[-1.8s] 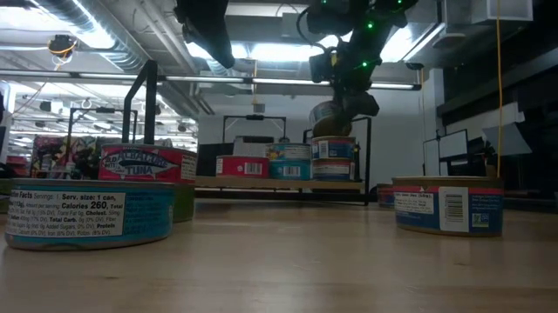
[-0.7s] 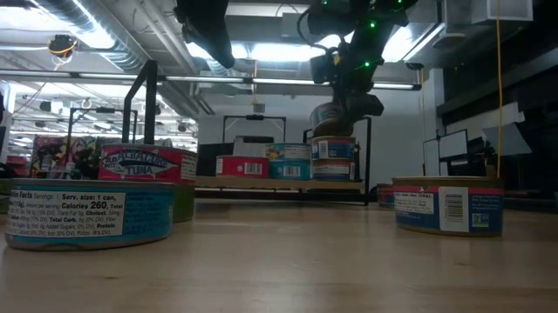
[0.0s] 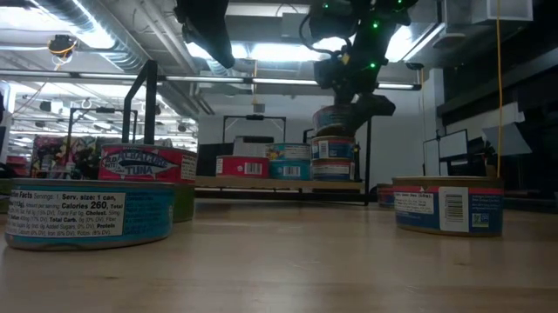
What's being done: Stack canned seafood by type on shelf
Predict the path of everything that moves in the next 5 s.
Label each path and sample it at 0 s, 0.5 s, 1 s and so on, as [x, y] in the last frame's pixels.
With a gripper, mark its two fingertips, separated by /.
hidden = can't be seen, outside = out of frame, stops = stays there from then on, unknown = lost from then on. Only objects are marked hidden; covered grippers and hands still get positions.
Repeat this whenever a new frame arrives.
robot's left gripper: [232, 69]/[234, 66] [232, 69]/[234, 66] [233, 69]/[234, 66] [232, 69]/[234, 66] [240, 65]/[241, 62] [254, 43]/[254, 39] outside [162, 32]/[155, 10] [134, 110]/[109, 96] [138, 152]/[112, 152] [137, 156]/[129, 158]
robot's right gripper: [348, 135]/[337, 120] [354, 135]/[338, 121] [357, 135]/[337, 122] [359, 131]/[340, 117] [351, 111]/[333, 95] [339, 98]/[324, 81] [341, 92]/[321, 92] [314, 81]/[294, 85] [295, 135]/[277, 133] [284, 166]/[267, 161] [281, 165]/[264, 159]

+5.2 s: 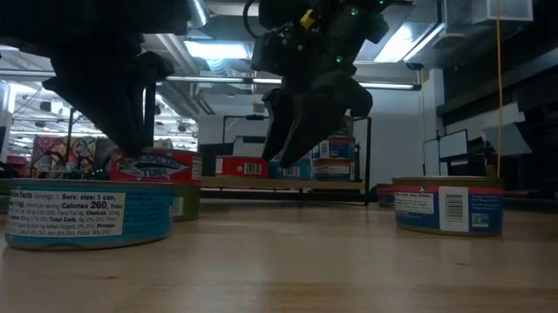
pink albacore tuna can: [156, 166] [163, 165] [180, 158] [192, 153] [196, 150] [196, 150] [196, 150] [200, 147] [187, 162] stops
green can: [154, 202] [162, 203] [170, 203] [173, 203] [173, 203] [173, 203] [173, 203] [173, 203] [183, 203] stops
robot's left gripper: [135, 156]/[135, 156] [154, 150]/[154, 150] [183, 134]/[183, 134] [200, 117]/[200, 117] [200, 117]/[200, 117] [200, 117]/[200, 117] [203, 115]/[203, 115] [206, 112]/[206, 112] [206, 113]/[207, 111] [198, 115]/[195, 105] [180, 138]/[172, 135]
robot's right gripper: [281, 165]/[264, 159] [275, 156]/[247, 143] [256, 137]/[227, 114] [253, 135]/[228, 113] [247, 154]/[227, 124] [246, 164]/[231, 131] [236, 157]/[227, 125] [235, 154]/[228, 129] [235, 152]/[231, 139] [236, 148]/[236, 147] [238, 154]/[234, 143]

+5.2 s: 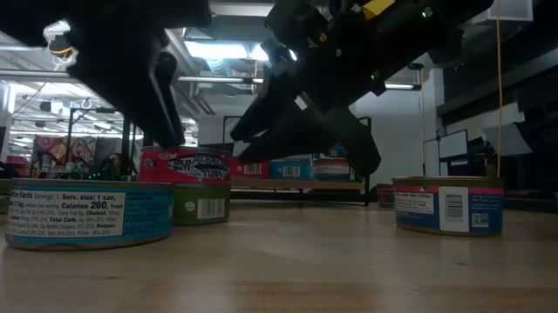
pink albacore tuna can: [186, 165] [189, 164] [193, 162] [208, 157] [217, 150] [225, 141] [233, 132] [242, 123] [241, 100] [244, 122] [244, 138]
green can: [183, 203] [186, 203] [189, 203] [193, 203] stops
robot's left gripper: [179, 146]/[169, 146] [183, 159]/[178, 162] [189, 150]/[189, 150] [217, 131]/[217, 130] [234, 113]/[234, 113] [231, 112]/[232, 111] [265, 49]/[267, 36] outside outside outside outside
robot's right gripper: [240, 159]/[233, 139] [242, 163]/[231, 135] [241, 163]/[231, 135] [240, 164]/[228, 136] [241, 164]/[228, 136] [239, 157]/[232, 141] [243, 155]/[236, 139] [264, 134]/[252, 120] [255, 104]/[246, 91] [258, 131]/[252, 121] [255, 144]/[250, 134]

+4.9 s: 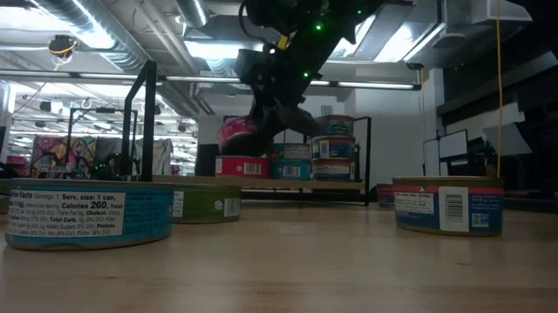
robot's left gripper: outside outside outside outside outside [209, 96]/[205, 91] [182, 154]/[173, 159] [172, 188]/[163, 198] [175, 195]/[170, 201] [179, 194]/[179, 194] [180, 193]/[180, 194]
robot's right gripper: [254, 143]/[249, 133] [256, 148]/[248, 133] [260, 150]/[249, 133] [267, 153]/[253, 136] [309, 139]/[294, 126] [338, 154]/[317, 153] [331, 170]/[311, 167] [328, 170]/[308, 166] [322, 168]/[303, 165] [332, 170]/[308, 164] [409, 173]/[393, 172]

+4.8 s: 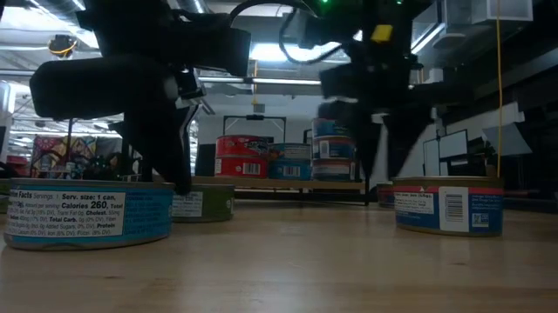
green can: [191, 203] [192, 203] [192, 203] [195, 204] [208, 204] [252, 198] [273, 177] [282, 159] [281, 140] [263, 119] [242, 103]
robot's left gripper: [180, 194]/[180, 194] [181, 193]/[181, 193] [189, 193]/[189, 193] [197, 192]/[197, 192] [217, 191]/[217, 191] [269, 182]/[269, 182] [287, 146]/[287, 146] [298, 129]/[298, 129] [298, 112]/[298, 112] [278, 92]/[285, 81] [220, 13]/outside
robot's right gripper: [391, 181]/[369, 178] [410, 145]/[402, 145] [346, 136]/[342, 135] [334, 123]/[329, 122] [331, 147]/[305, 137] [314, 175]/[281, 138] [312, 180]/[282, 143] [312, 184]/[285, 149] [295, 166]/[283, 149] [282, 149]/[271, 136] [252, 105]/[245, 92]

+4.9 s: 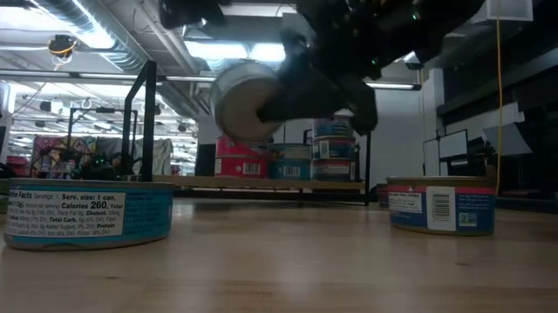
green can: [248, 103] [214, 103] [190, 141] [187, 148] [187, 150] [180, 148] [166, 155] [160, 161] [160, 161] [161, 161] [167, 161]
robot's left gripper: [225, 24]/[228, 7] [219, 3]/outside [214, 7]/outside [216, 7]/outside [216, 6]/outside [219, 4]/outside [221, 1]/outside outside [82, 34]/[83, 22] [85, 134]/[91, 130] [121, 154]/[130, 152]
robot's right gripper: [258, 116]/[251, 104] [222, 115]/[219, 100] [203, 151]/[200, 135] [200, 159]/[197, 144] [202, 165]/[197, 140] [201, 158]/[200, 133] [206, 155]/[204, 131] [206, 151]/[205, 127] [201, 149]/[200, 123] [205, 144]/[203, 115] [205, 141]/[203, 111]

